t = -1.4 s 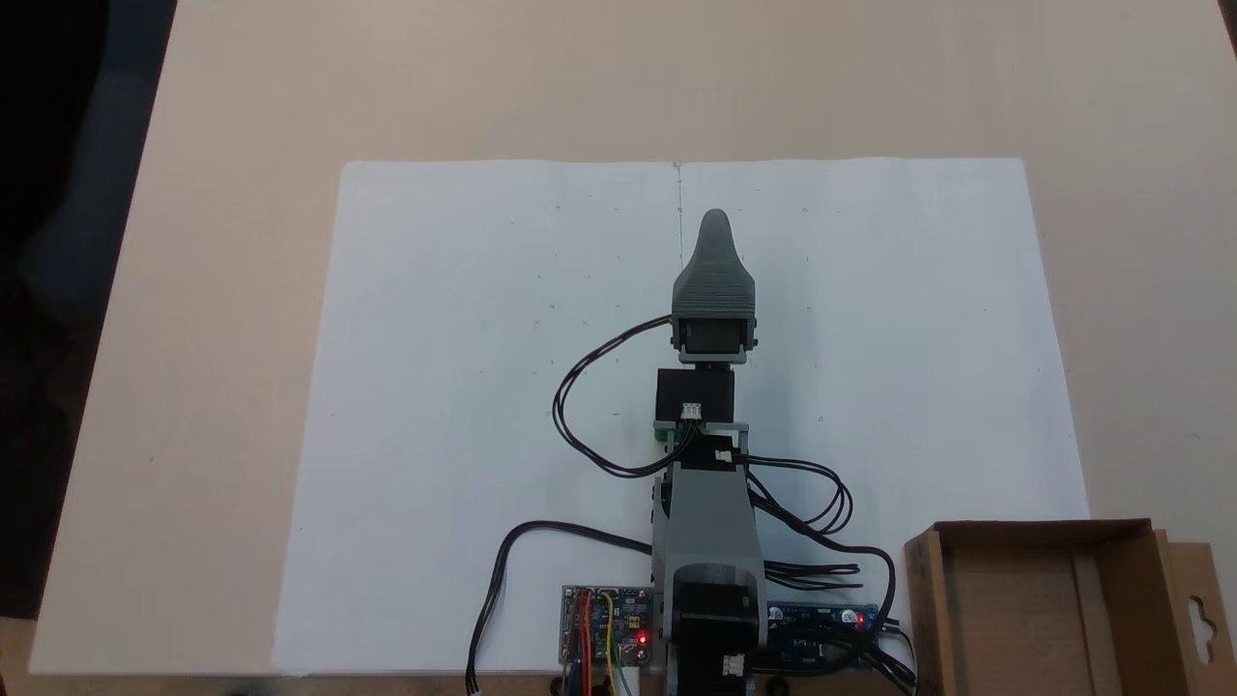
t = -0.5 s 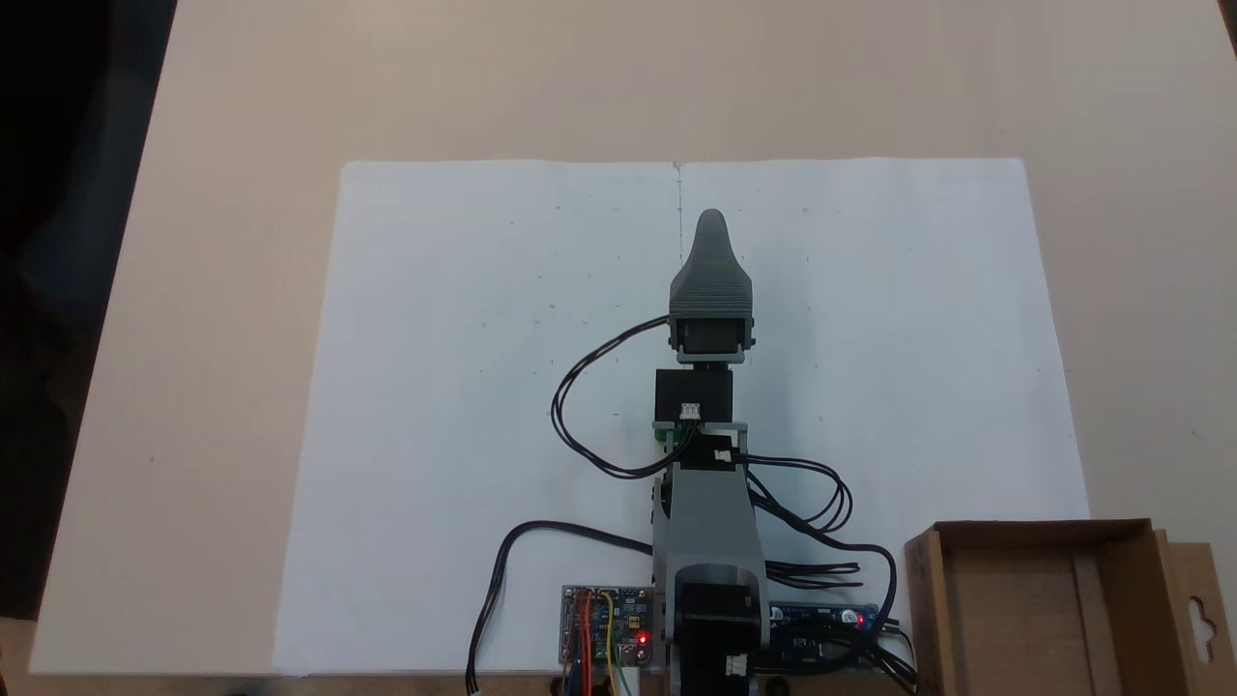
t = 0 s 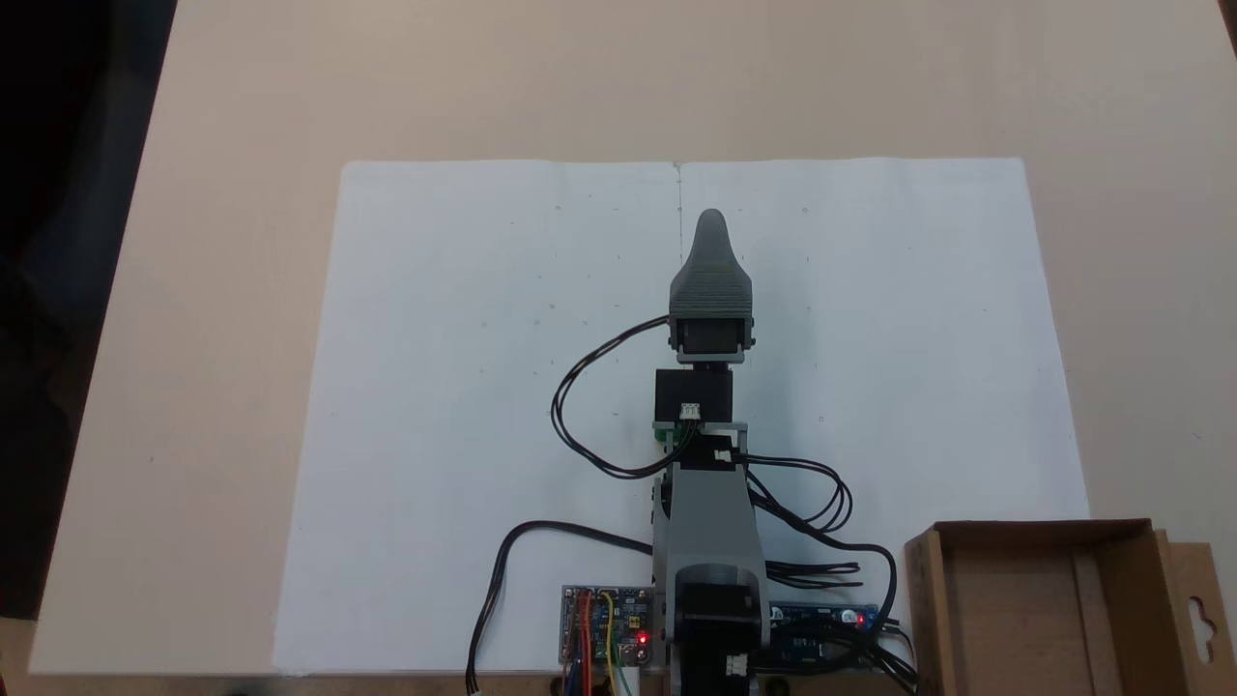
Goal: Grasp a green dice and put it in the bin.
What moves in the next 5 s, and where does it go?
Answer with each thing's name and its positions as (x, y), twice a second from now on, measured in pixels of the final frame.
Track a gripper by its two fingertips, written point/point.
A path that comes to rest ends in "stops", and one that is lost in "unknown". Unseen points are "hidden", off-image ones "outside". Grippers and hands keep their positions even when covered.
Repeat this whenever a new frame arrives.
gray robot gripper: (711, 213)/(711, 220) (710, 195)/(710, 205) (709, 178)/(709, 189) (705, 171)/(705, 188) (690, 203)/(691, 250) (685, 246)/(688, 316) (686, 296)/(690, 384) (685, 338)/(691, 441) (678, 348)/(686, 454) (677, 343)/(685, 448) (675, 338)/(685, 441)

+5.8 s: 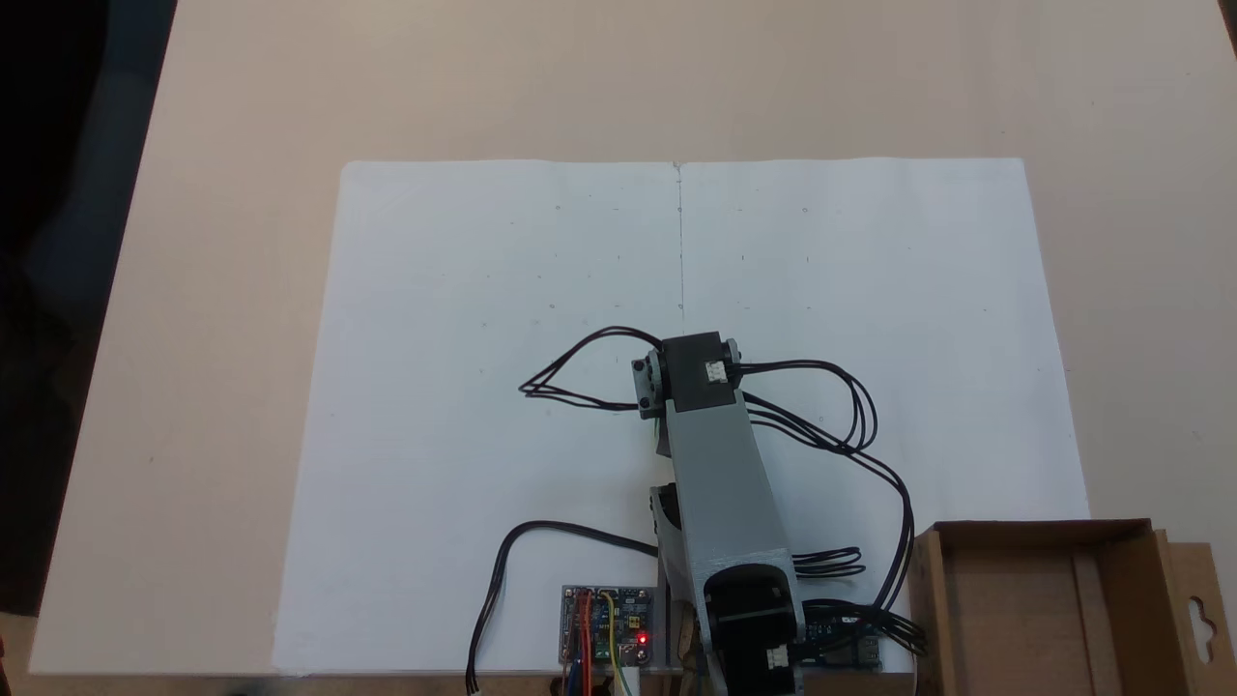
gray robot gripper: (675, 352)/(684, 450) (674, 360)/(684, 456) (673, 364)/(684, 454) (674, 375)/(684, 454) (677, 392)/(684, 452) stops

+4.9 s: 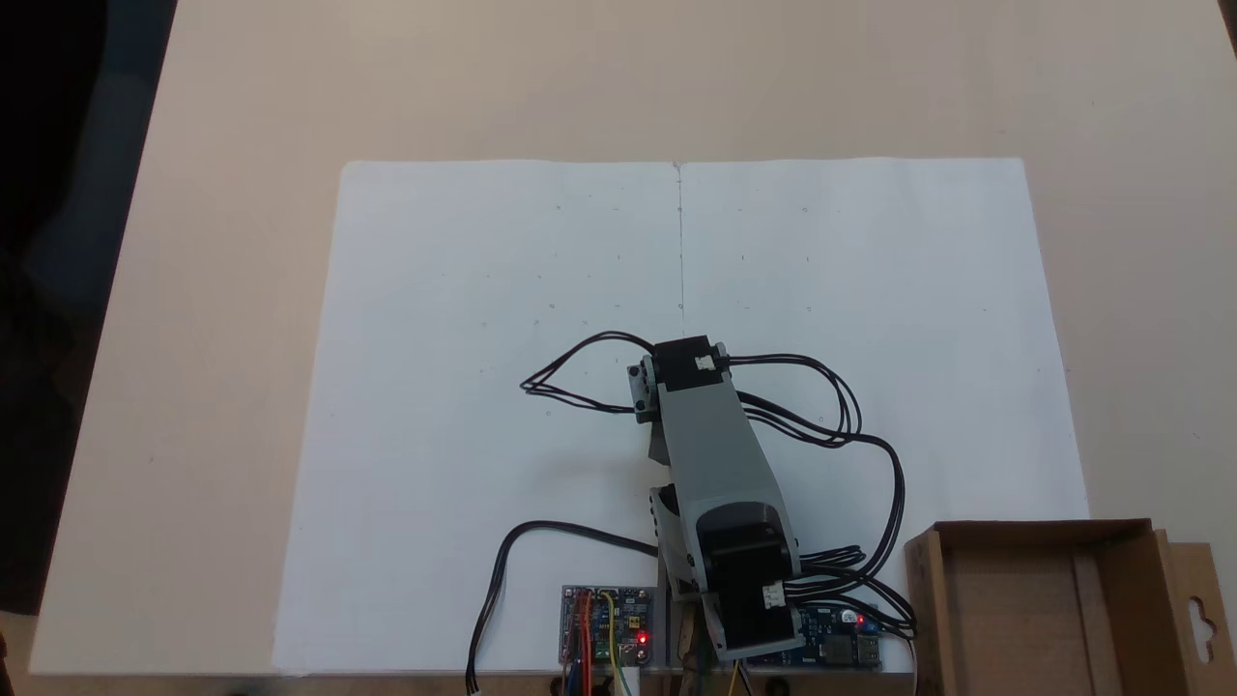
gray robot gripper: (675, 400)/(684, 454) (688, 389)/(692, 443) (867, 259)/(843, 302) (1065, 329)/(1021, 350) (1112, 470)/(1066, 471) (1067, 529)/(1020, 523) (1032, 580)/(981, 566) (1042, 599)/(964, 576) (1101, 519)/(1045, 506) (1161, 439)/(1125, 437) (1173, 333)/(1155, 340)

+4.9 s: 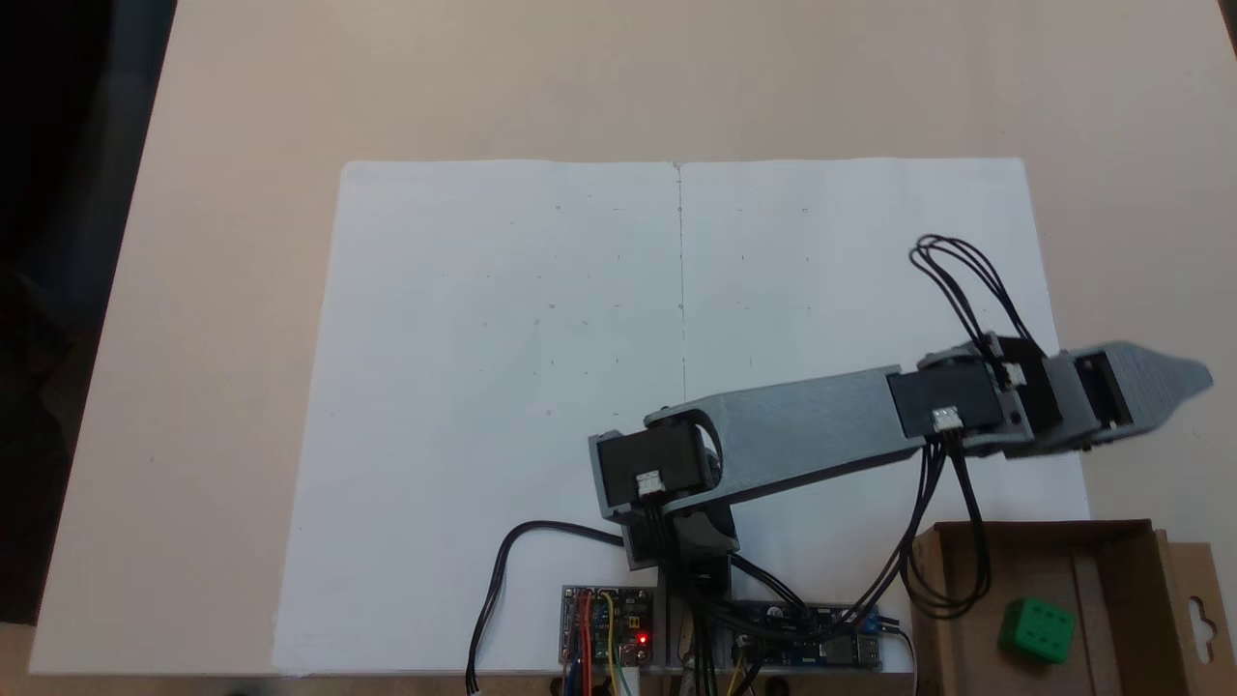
gray robot gripper: (1208, 375)/(1189, 381) (1031, 165)/(1020, 178) (835, 81)/(831, 94) (742, 115)/(740, 126) (725, 172)/(724, 182) (707, 228)/(707, 238) (711, 222)/(711, 230) stops

